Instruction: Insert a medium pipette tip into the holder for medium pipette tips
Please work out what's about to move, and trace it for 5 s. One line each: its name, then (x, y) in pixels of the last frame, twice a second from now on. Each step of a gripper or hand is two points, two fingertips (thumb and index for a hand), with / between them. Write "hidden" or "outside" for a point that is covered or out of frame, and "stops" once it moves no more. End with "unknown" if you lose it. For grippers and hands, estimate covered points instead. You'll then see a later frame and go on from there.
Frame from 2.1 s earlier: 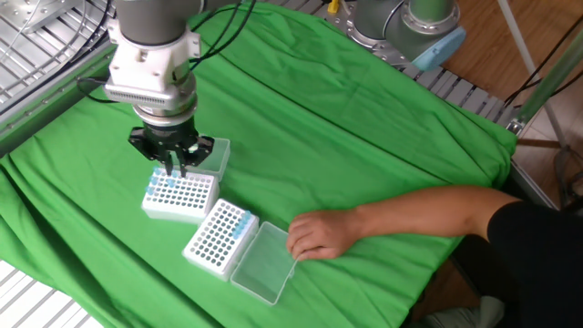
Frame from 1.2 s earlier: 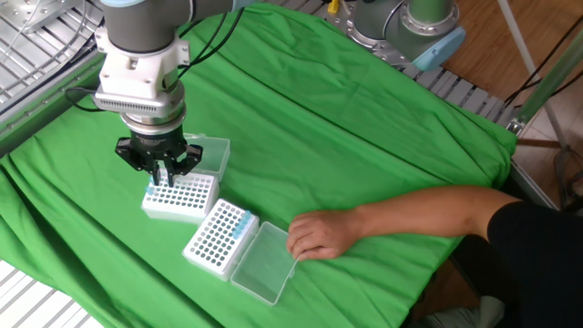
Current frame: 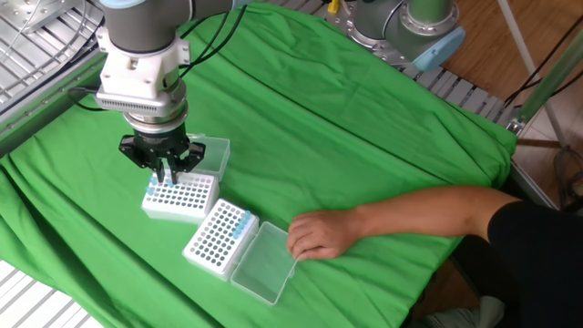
blue pipette tip: (170, 183) (170, 183) (170, 183) (170, 183) (169, 183) (169, 177) (169, 173) (172, 179) (189, 214) (209, 241) (218, 245)
gripper: (178, 181)/(163, 179) (178, 181)/(163, 180) (178, 184)/(164, 183) (176, 186)/(167, 185) (172, 182)/(171, 182) (171, 176)/(170, 176) (171, 169)/(171, 169) (176, 180)/(176, 180) (192, 212)/(192, 212) (214, 239)/(213, 238) (224, 243)/(223, 242)

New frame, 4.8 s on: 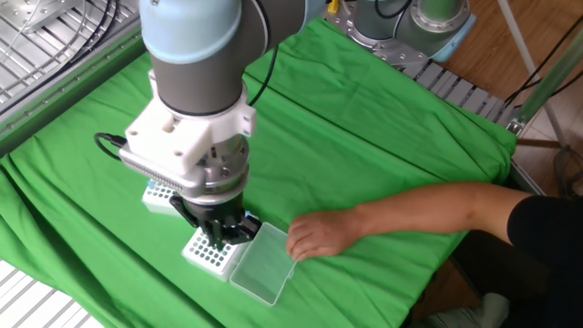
blue pipette tip: (217, 246) (220, 243) (222, 241) (225, 239) (227, 239) (231, 242) stops
gripper: (221, 243)/(220, 243) (224, 241)/(224, 241) (227, 238)/(226, 237) (229, 236)/(228, 236) (231, 237)/(228, 236) (241, 238)/(223, 231) (225, 220)/(208, 214) (205, 182)/(188, 178) (197, 157)/(179, 155) (189, 158)/(172, 156) (185, 164)/(168, 162)

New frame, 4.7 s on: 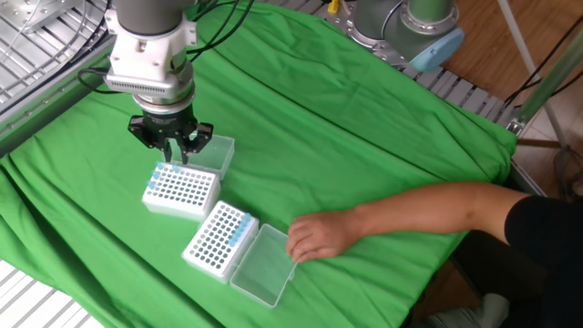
white pipette tip box with clear lid: (189, 177) (189, 177) (189, 177) (189, 177) (189, 176) (187, 172) (185, 167) (180, 162) stops
white pipette tip box with clear lid: (240, 253) (240, 253) (240, 253) (240, 253) (237, 264) (231, 256) (231, 244) (228, 228) stops
blue pipette tip: (231, 242) (231, 242) (231, 242) (231, 242) (228, 255) (221, 246) (223, 232) (220, 214) stops
blue pipette tip: (176, 169) (176, 169) (176, 169) (177, 169) (176, 169) (174, 164) (174, 165) (181, 182) (198, 206) (201, 217) (201, 220)
blue pipette tip: (151, 185) (151, 185) (152, 185) (153, 185) (153, 185) (156, 185) (164, 188) (172, 182) hidden hidden hidden
human hand: (297, 261)/(291, 258) (297, 261)/(291, 258) (297, 261)/(291, 258) (297, 261)/(291, 258) (296, 263)/(291, 263) (289, 259)/(284, 256) (288, 257)/(284, 255) (281, 249)/(277, 246) (280, 249)/(274, 246) (279, 250)/(271, 252) (279, 250)/(271, 252)
gripper: (187, 161)/(170, 159) (185, 166)/(168, 164) (186, 169)/(172, 167) (184, 170)/(176, 169) (179, 168)/(177, 167) (177, 162)/(175, 162) (174, 157)/(173, 156) (182, 175)/(181, 175) (201, 201)/(200, 201) (206, 215)/(205, 215) (205, 218)/(204, 218)

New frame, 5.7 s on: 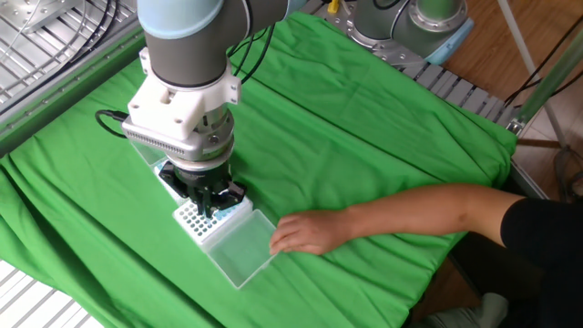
white pipette tip box with clear lid: (225, 231) (225, 231) (225, 231) (225, 231) (225, 230) (227, 229) (230, 229) (229, 229) (231, 227) (234, 224) (240, 208)
blue pipette tip: (220, 215) (220, 215) (220, 215) (220, 215) (220, 215) (220, 215) (220, 216) (220, 218) (220, 220) (223, 219) (233, 205)
blue pipette tip: (205, 215) (208, 214) (208, 216) (208, 214) (209, 210) (209, 212) (211, 215) (211, 216) (222, 210) (228, 201) (227, 186)
human hand: (279, 250)/(271, 252) (279, 250)/(271, 252) (279, 250)/(271, 252) (279, 250)/(271, 252) (280, 249)/(272, 251) (286, 244)/(275, 245) (294, 238)/(281, 235) (292, 231)/(279, 230) (293, 230)/(280, 230) (295, 253)/(278, 237) (289, 208)/(271, 202)
gripper: (209, 213)/(208, 212) (212, 210)/(211, 210) (212, 212)/(212, 212) (212, 209)/(211, 209) (212, 207)/(212, 207) (213, 209)/(213, 209) (214, 213)/(214, 212) (222, 218)/(208, 214) (219, 213)/(204, 208) (198, 197)/(182, 195) (184, 185)/(167, 184)

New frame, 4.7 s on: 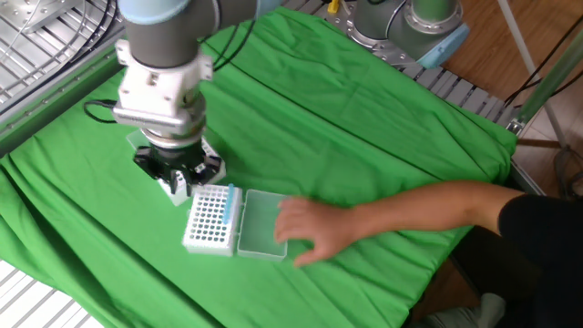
white pipette tip box with clear lid: (236, 222) (243, 199) stops
blue pipette tip: (225, 219) (238, 196) stops
blue pipette tip: (230, 197) (226, 179) stops
blue pipette tip: hidden (169, 179) (169, 179) (169, 181) (169, 182) (169, 181) (169, 178) (168, 175) (167, 171) (168, 166) (186, 169)
human hand: (295, 264)/(277, 241) (284, 170)/(267, 177) (215, 143)/(200, 130) (204, 155)/(190, 135) (216, 152)/(204, 132) (246, 152)/(234, 135) (273, 167)/(263, 156) (299, 183)/(291, 178) (314, 192)/(308, 190) (314, 192)/(308, 190) (314, 195)/(302, 187)
gripper: (193, 194)/(177, 191) (183, 183)/(166, 182) (185, 182)/(167, 184) (182, 181)/(165, 185) (179, 179)/(164, 184) (176, 182)/(165, 186) (172, 182)/(166, 184) (168, 179)/(167, 179) (169, 172)/(168, 172) (168, 161)/(168, 162) (182, 160)/(182, 160)

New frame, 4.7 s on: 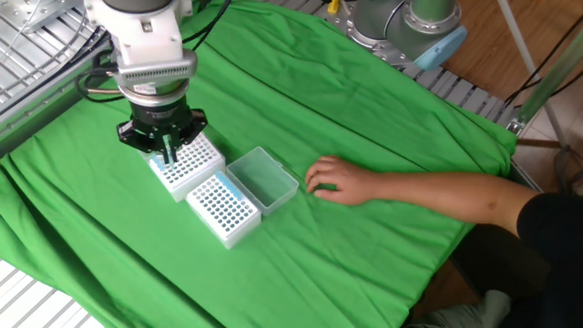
blue pipette tip: (170, 163) (197, 173) (218, 182) (228, 190) (233, 194) (235, 196) (238, 200) stops
human hand: (314, 192)/(308, 190) (314, 196)/(299, 185) (313, 199)/(292, 182) stops
gripper: (172, 159)/(171, 159) (198, 168)/(198, 168) (220, 180)/(219, 180) (233, 189)/(233, 188) (236, 192)/(236, 191) (238, 193)/(236, 192) (244, 193)/(225, 188) (227, 183)/(207, 180) (197, 172)/(175, 172) (199, 164)/(174, 163) (191, 160)/(167, 157)

